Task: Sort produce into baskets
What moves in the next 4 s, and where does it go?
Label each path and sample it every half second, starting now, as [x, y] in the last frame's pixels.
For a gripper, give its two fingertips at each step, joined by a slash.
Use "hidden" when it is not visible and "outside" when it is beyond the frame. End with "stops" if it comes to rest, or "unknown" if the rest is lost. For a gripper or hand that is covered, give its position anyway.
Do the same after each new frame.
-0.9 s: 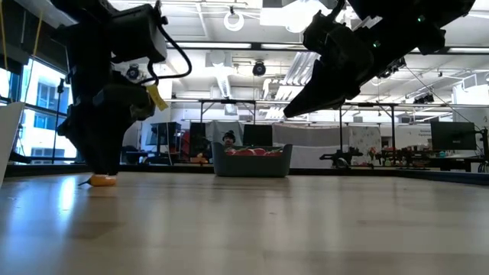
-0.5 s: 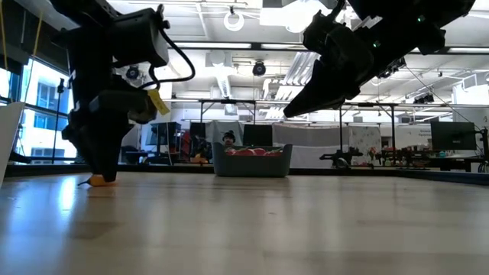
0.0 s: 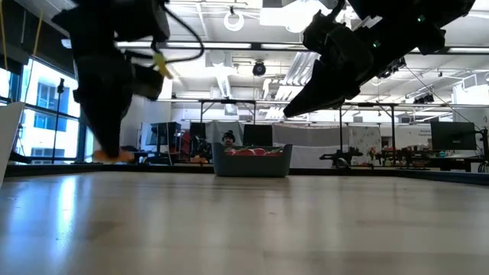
small orange carrot-like vegetable: [112, 157] [73, 56] hidden hidden hidden hidden hidden hidden hidden
robot's left gripper: [111, 161]/[111, 161] [78, 61]/[78, 61] outside outside outside [38, 34]/[37, 33] [147, 49]/[147, 49] [152, 50]/[152, 50] [143, 44]/[143, 44]
robot's right gripper: [286, 115]/[286, 115] [285, 114]/[285, 114] [285, 114]/[285, 114] [285, 114]/[285, 114] [285, 114]/[285, 114] [283, 114]/[283, 114] [279, 112]/[279, 112] [279, 114]/[279, 114] [323, 98]/[323, 98]

